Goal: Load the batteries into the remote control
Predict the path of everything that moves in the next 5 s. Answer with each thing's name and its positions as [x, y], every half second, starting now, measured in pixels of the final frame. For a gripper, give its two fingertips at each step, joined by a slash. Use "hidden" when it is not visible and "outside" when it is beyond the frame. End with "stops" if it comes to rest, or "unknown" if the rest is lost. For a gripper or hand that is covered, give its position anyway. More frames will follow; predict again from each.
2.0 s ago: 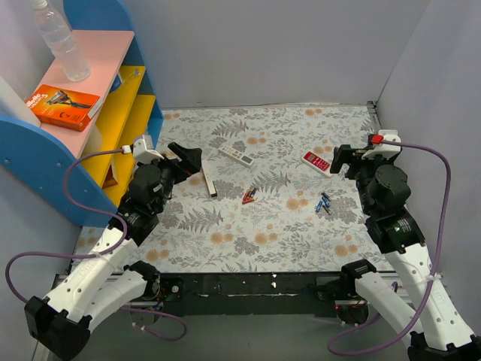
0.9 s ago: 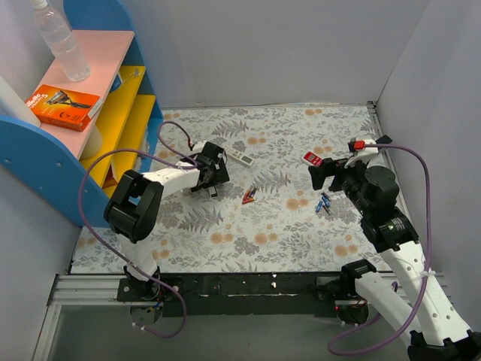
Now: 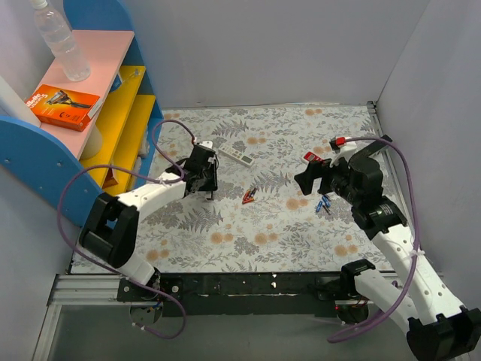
long white remote control: [210, 182] [237, 162] [245, 170] [251, 174] [255, 178] [256, 178] [244, 168] [236, 168] stops
robot's left gripper: [208, 185]/[214, 185] [230, 169]/[235, 174] [241, 174]/[245, 181] [245, 182]/[247, 189] [234, 166]/[249, 192] [215, 169]/[235, 163] [227, 174]/[237, 155] [233, 168]/[235, 163] [232, 166]/[234, 162] [233, 166]/[236, 162] [217, 167]/[224, 166]
robot's right gripper: [296, 175]/[318, 169] [271, 170]/[286, 165] [255, 169]/[265, 167] [252, 177]/[257, 176] [255, 178]/[258, 177] [263, 177]/[268, 173] [248, 171]/[253, 166] [242, 176]/[247, 171] [237, 180]/[250, 167] [240, 179]/[244, 175] [242, 179]/[247, 174]

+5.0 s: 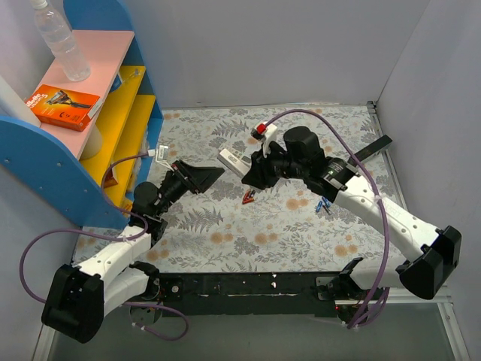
long white remote control: [238, 166] [234, 181] [232, 186] [232, 187] [232, 188] [232, 190] [235, 193] [236, 194] [231, 189] [229, 191] [228, 197]
white battery cover: [238, 165] [235, 181] [234, 186] [234, 188] [235, 190] [238, 193] [239, 195] [241, 197] [257, 204] [272, 206] [288, 206]
robot's left gripper: [217, 168]/[224, 169] [226, 174]/[228, 188] [227, 179]/[227, 188] [227, 182]/[227, 188] [227, 182]/[227, 189] [227, 183]/[227, 190] [229, 185]/[229, 191] [231, 187]/[231, 194] [222, 178]/[223, 184] [221, 186]/[223, 191] [220, 189]/[222, 194]
robot's right gripper: [242, 179]/[247, 174] [239, 190]/[241, 184] [237, 195]/[239, 189] [237, 198]/[238, 191] [234, 196]/[236, 183] [232, 191]/[233, 186] [236, 195]/[236, 189] [239, 198]/[240, 192] [257, 206]/[258, 200] [273, 196]/[276, 192] [286, 205]/[290, 202]

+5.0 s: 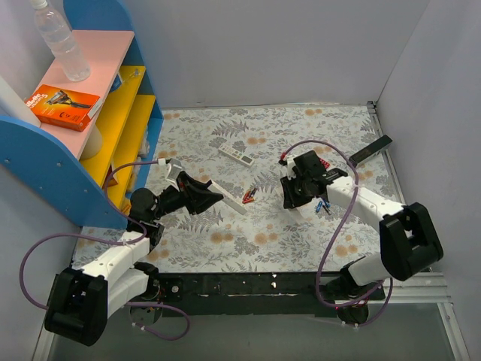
long white remote control: [228, 198] [229, 198] [233, 194] [235, 190] [235, 187] [237, 178] [237, 177] [233, 182] [225, 190] [223, 194] [223, 195]
robot's left gripper: [220, 189]/[222, 194] [221, 190]/[223, 195] [225, 186]/[227, 191] [229, 182]/[230, 188] [230, 179]/[231, 189] [213, 164]/[225, 165] [228, 172]/[240, 165] [232, 171]/[235, 169] [218, 181]/[221, 178] [216, 184]/[219, 182] [217, 185]/[220, 183]
robot's right gripper: [286, 205]/[291, 203] [279, 211]/[294, 205] [257, 200]/[264, 186] [245, 208]/[246, 193] [244, 204]/[244, 200] [245, 191]/[248, 186] [241, 194]/[246, 190] [241, 196]/[247, 191] [250, 202]/[269, 190] [297, 195]/[312, 196] [323, 201]/[328, 203]

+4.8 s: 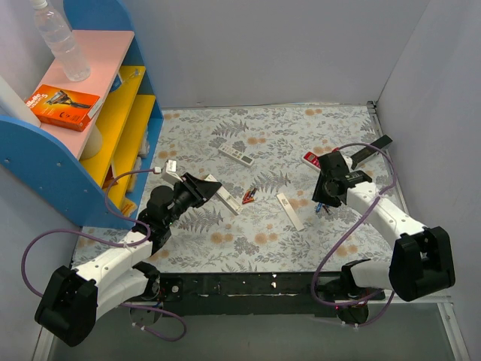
long white remote control: [223, 195] [224, 195] [224, 196] [225, 197] [228, 195] [233, 190] [238, 185] [237, 182] [236, 180] stops
blue battery: [319, 206] [319, 206] [319, 206] [318, 206] [303, 203] [278, 197] [253, 192] [250, 193] [248, 194] [248, 195] hidden
robot's left gripper: [217, 185]/[220, 183] [217, 186]/[220, 184] [217, 186]/[220, 184] [218, 187]/[221, 185] [221, 187]/[224, 186] [230, 182]/[232, 181] [234, 173]/[236, 173] [234, 171]/[236, 170] stops
robot's right gripper: [317, 200]/[326, 202] [324, 202]/[326, 203] [320, 203]/[322, 204] [316, 201]/[322, 203] [320, 199]/[320, 199] [293, 175]/[293, 175] [249, 183]/[249, 183] [242, 185]/[242, 185] [243, 185]/[243, 185] [243, 186]/[243, 186] [242, 189]/[244, 186]

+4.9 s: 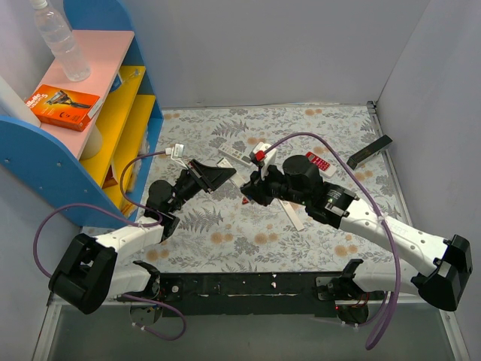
long white remote control: [236, 178] [235, 179] [236, 183] [239, 187] [242, 187] [242, 188] [242, 188] [242, 187] [241, 187] [237, 192] [231, 198]
blue battery: hidden hidden [246, 200] [247, 201] [248, 203] [248, 204] [248, 204] [247, 204] [247, 204] [242, 207] [238, 211]
robot's left gripper: [234, 169]/[235, 169] [233, 168]/[235, 168] [234, 171]/[235, 171] [238, 174]/[239, 174] [241, 175]/[242, 175] [241, 176]/[242, 176] [242, 175]/[243, 176] [241, 175]/[242, 175] [240, 174]/[241, 174] [237, 175]/[239, 175] [229, 186]/[232, 186]
robot's right gripper: [242, 188]/[244, 186] [239, 192]/[246, 184] [239, 185]/[248, 170] [247, 197]/[248, 183] [244, 198]/[244, 192] [244, 198]/[244, 193] [243, 200]/[243, 195] [242, 198]/[242, 197] [241, 197]/[241, 196] [242, 205]/[243, 189] [292, 177]/[305, 169]

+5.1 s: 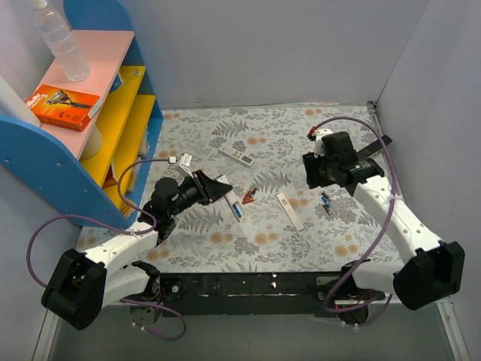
blue battery: [325, 202] [325, 202] [325, 202] [324, 202] [322, 202] [311, 201] [300, 199] hidden hidden hidden [291, 199]
robot's right gripper: [308, 181]/[322, 177] [328, 199]/[334, 199] [326, 200]/[329, 200] [325, 199]/[327, 199] [321, 197]/[322, 197] [304, 195]/[309, 195] [301, 197]/[308, 198] [293, 204]/[300, 204] [287, 202]/[294, 203] [289, 185]/[297, 184] [290, 192]/[297, 190]

